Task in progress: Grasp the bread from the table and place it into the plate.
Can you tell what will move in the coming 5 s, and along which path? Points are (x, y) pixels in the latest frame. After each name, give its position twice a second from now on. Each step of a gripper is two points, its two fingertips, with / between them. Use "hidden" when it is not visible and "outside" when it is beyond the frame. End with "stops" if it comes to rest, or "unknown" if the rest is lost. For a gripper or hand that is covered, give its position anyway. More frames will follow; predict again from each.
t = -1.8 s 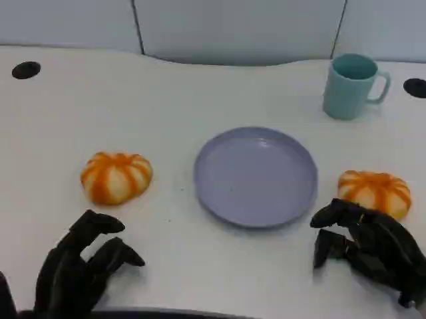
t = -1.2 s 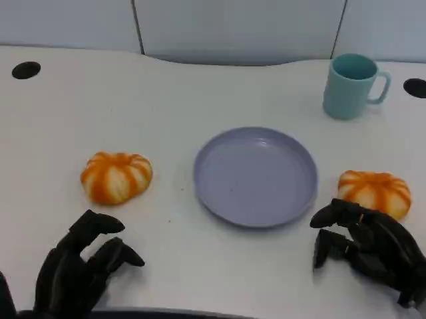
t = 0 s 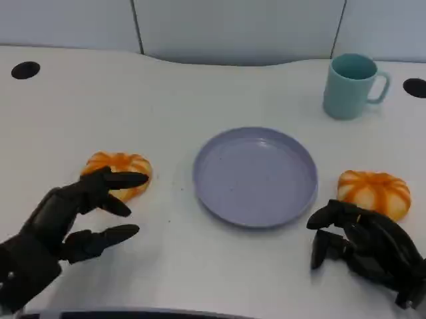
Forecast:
orange striped bread bun: (116, 178) (116, 178) (116, 178) (116, 178) (116, 178) (116, 178) (120, 180) (120, 182) (123, 174) (144, 150) (182, 134)
left gripper: (138, 229)/(148, 178) (122, 230)/(140, 158) (110, 206)/(131, 134) (114, 201)/(134, 140) (116, 198)/(134, 150) (117, 198)/(129, 159) (118, 198)/(131, 162) (118, 200)/(131, 164) (121, 193)/(132, 158) (138, 172)/(152, 135) (171, 159)/(190, 122)
right gripper: (313, 268)/(308, 226) (313, 269)/(308, 227) (313, 270)/(308, 228) (312, 270)/(309, 229) (312, 271)/(310, 230) (313, 272)/(310, 231) (313, 274)/(311, 233) (316, 276)/(313, 234) (316, 274)/(312, 232) (313, 271)/(310, 229) (310, 269)/(308, 227)

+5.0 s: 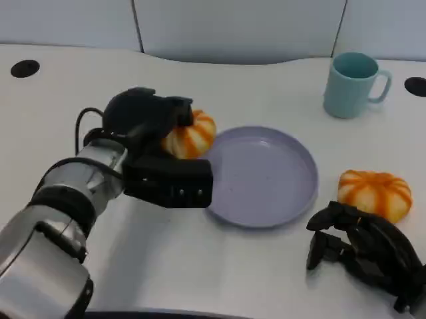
orange striped bread bun: (182, 134) (228, 131) (250, 144) (256, 160) (262, 176) (268, 190) stops
left gripper: (171, 159)/(190, 122) (216, 158)/(236, 118) (236, 171)/(258, 131) (238, 183)/(264, 146) (237, 185)/(266, 145) (236, 184)/(265, 138) (233, 183)/(249, 128) (227, 185)/(231, 124) (205, 198)/(201, 144) (184, 211)/(172, 163) (165, 225)/(146, 184)
right gripper: (310, 269)/(308, 227) (305, 267)/(303, 225) (301, 268)/(300, 225) (300, 268)/(299, 226) (300, 269)/(299, 226) (300, 268)/(299, 225) (299, 268)/(299, 226) (299, 267)/(299, 227) (302, 268)/(300, 226) (304, 268)/(301, 226) (306, 269)/(303, 226)

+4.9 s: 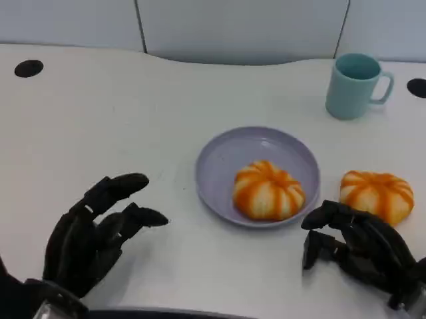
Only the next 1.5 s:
left gripper: (167, 221)/(148, 179) (156, 241)/(138, 200) (146, 261)/(129, 221) (144, 260)/(128, 220)

